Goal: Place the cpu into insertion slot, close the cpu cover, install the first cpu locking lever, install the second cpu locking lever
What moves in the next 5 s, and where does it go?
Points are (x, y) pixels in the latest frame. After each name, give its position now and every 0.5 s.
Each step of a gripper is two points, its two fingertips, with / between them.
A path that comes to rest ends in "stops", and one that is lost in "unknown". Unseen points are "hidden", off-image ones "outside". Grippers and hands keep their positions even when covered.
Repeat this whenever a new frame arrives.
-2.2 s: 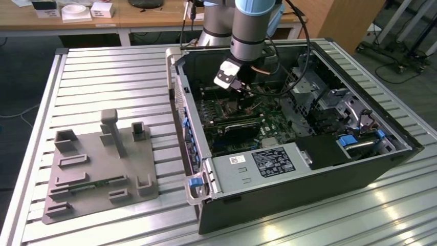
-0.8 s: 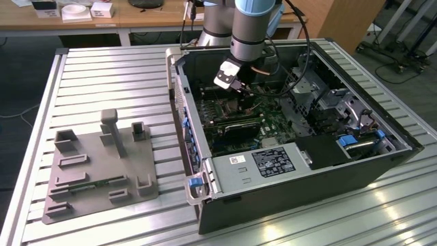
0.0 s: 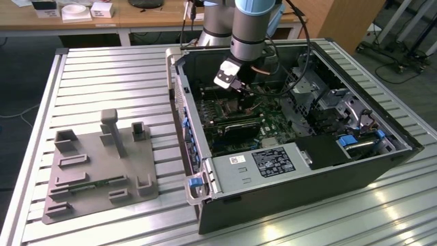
gripper: (241, 114)/(233, 101) (241, 113)/(233, 100) (241, 112)/(233, 99) (241, 111)/(233, 98) (241, 110)/(234, 98) (239, 108)/(235, 101) (238, 106)/(236, 104) stops

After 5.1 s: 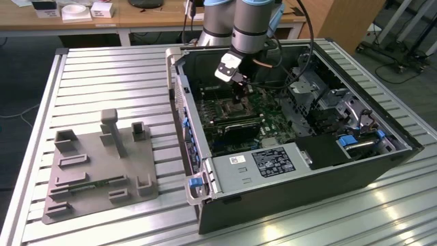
gripper: (237, 104)/(237, 104) (238, 103)/(238, 103) (238, 103)/(238, 103) (240, 103)/(240, 103) (240, 100)/(240, 100) (241, 96)/(241, 96) (245, 95)/(245, 95) (250, 94)/(250, 94) stops

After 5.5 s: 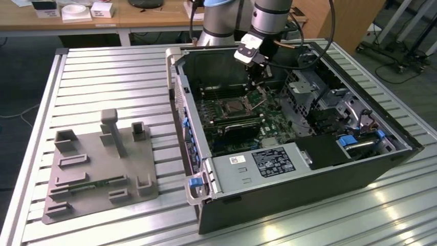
gripper: (252, 91)/(252, 91) (253, 91)/(253, 91) (254, 91)/(254, 91) (254, 91)/(254, 91) (255, 90)/(254, 90) (257, 90)/(257, 90) (261, 89)/(261, 89) (263, 89)/(263, 89) stops

